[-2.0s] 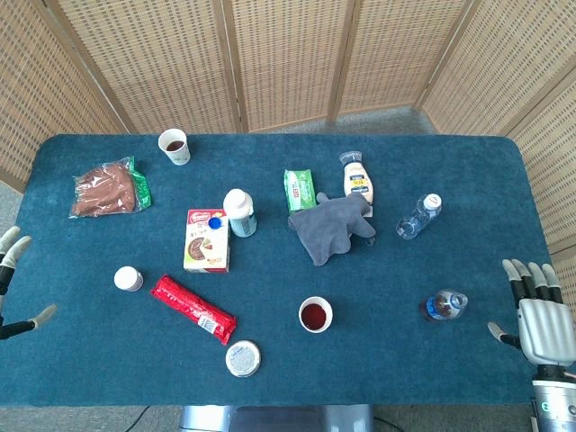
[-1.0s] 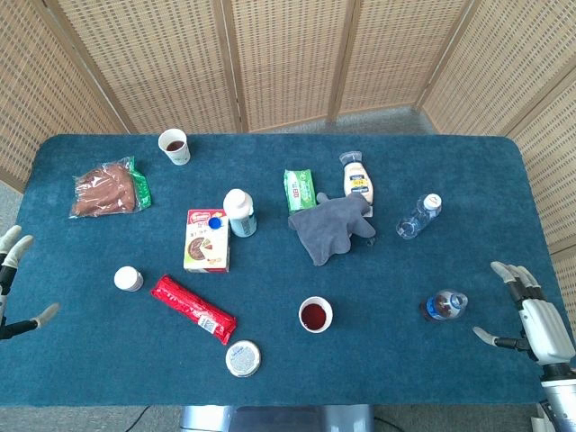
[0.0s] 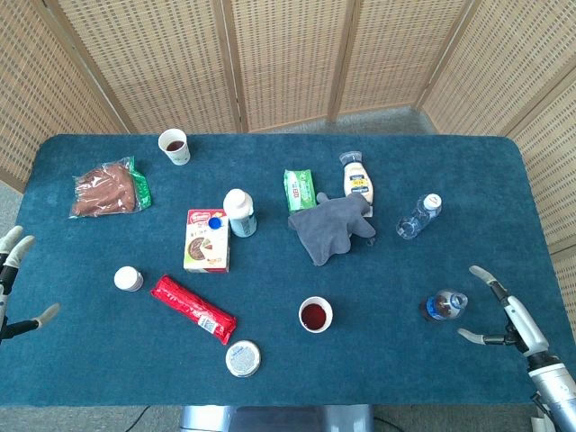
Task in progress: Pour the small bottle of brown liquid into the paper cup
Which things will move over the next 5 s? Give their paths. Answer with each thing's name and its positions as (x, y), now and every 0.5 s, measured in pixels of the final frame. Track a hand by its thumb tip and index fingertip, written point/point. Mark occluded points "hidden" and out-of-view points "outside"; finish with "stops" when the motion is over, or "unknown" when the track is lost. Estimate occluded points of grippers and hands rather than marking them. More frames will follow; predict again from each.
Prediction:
small bottle of brown liquid: (443, 305) (443, 305) (443, 305) (443, 305) (442, 305) (444, 305) (446, 307) (447, 305) (428, 303) (402, 304) (385, 309)
right robot hand: (458, 330)/(470, 268) (453, 328)/(464, 269) (443, 323)/(455, 266) (436, 323)/(449, 267) (427, 323)/(440, 267) (428, 314)/(439, 264) (436, 308)/(437, 274) (435, 305)/(434, 283) (413, 306)/(411, 283) (386, 310)/(381, 289) (370, 317)/(363, 295)

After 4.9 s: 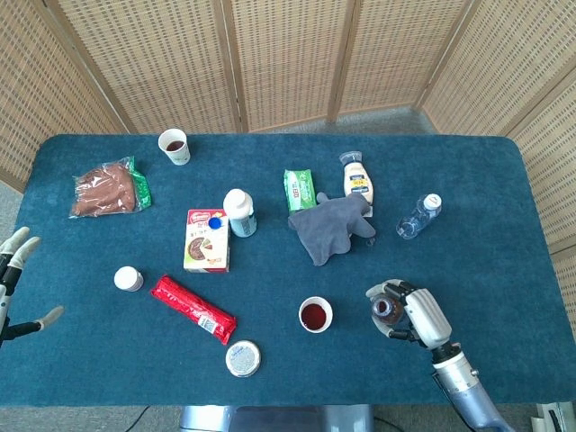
small bottle of brown liquid: (388, 309) (372, 312) (361, 312) (354, 309) (348, 307) (347, 304) (351, 300) (355, 298) (356, 296) (358, 294) (360, 292)
right robot hand: (373, 316)/(366, 294) (358, 322)/(350, 299) (348, 322)/(340, 300) (343, 318)/(334, 297) (337, 315)/(328, 295) (333, 312)/(324, 293) (333, 309)/(325, 290) stops

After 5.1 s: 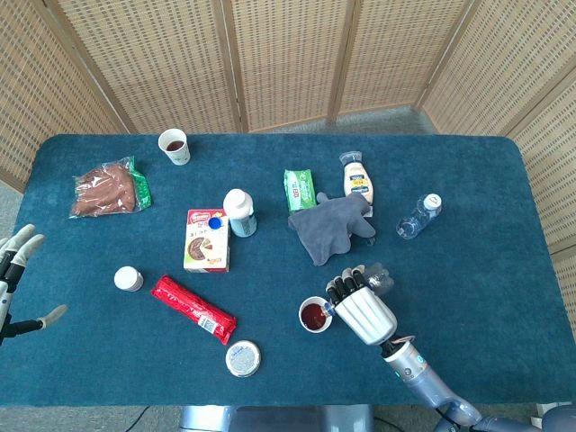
small bottle of brown liquid: (361, 292) (361, 291) (362, 290) (361, 291) (372, 283) (403, 269) (465, 259) (498, 274) (508, 279) (500, 277) (497, 275)
left robot hand: (67, 306)/(44, 236) (68, 308)/(45, 237) (68, 307)/(46, 237) (69, 307)/(48, 237) (70, 308)/(49, 237) (71, 307)/(50, 238) (71, 307)/(51, 237) (73, 307)/(53, 238) (77, 309)/(60, 239) (80, 310)/(64, 241) (80, 310)/(64, 241)
right robot hand: (335, 306)/(328, 286) (335, 306)/(328, 286) (336, 304)/(329, 284) (339, 303)/(332, 282) (357, 295)/(350, 268) (386, 274)/(385, 251) (451, 256)/(457, 235) (484, 267)/(492, 249) (496, 271)/(506, 255) (489, 269)/(498, 253) (486, 267)/(495, 252)

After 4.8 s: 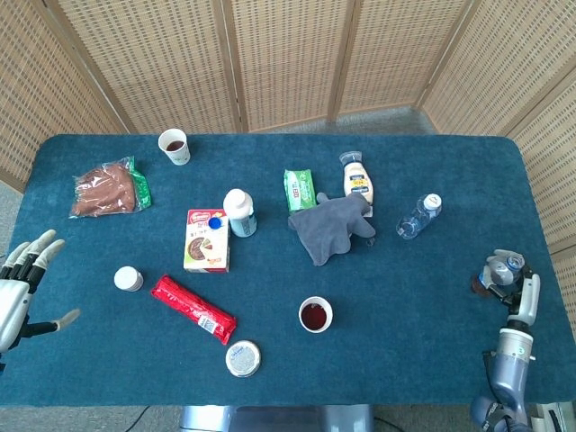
small bottle of brown liquid: (498, 274) (497, 276) (497, 280) (495, 282) (494, 283) (494, 283) (493, 283) (492, 287) stops
right robot hand: (486, 266)/(495, 251) (486, 267)/(495, 253) (486, 272)/(494, 257) (485, 274)/(494, 256) (482, 275)/(500, 250) (482, 276)/(502, 249) (480, 277)/(505, 248) (476, 279)/(507, 247) (472, 283)/(506, 248) (466, 290)/(502, 250) (467, 294)/(503, 252)

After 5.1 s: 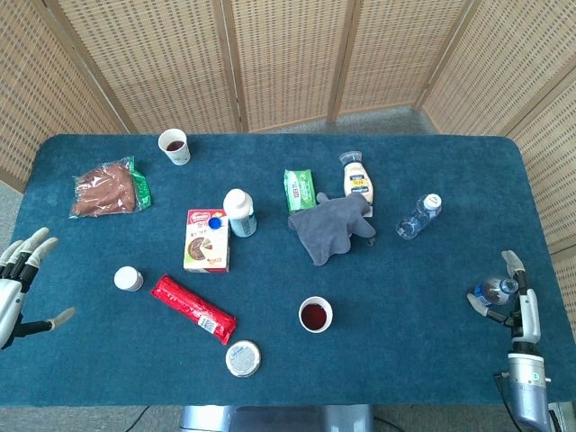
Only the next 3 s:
right robot hand: (468, 294)/(503, 252) (471, 300)/(505, 255) (481, 301)/(517, 253) (489, 311)/(522, 256) (469, 316)/(507, 253) (450, 307)/(482, 249) (448, 309)/(473, 249)

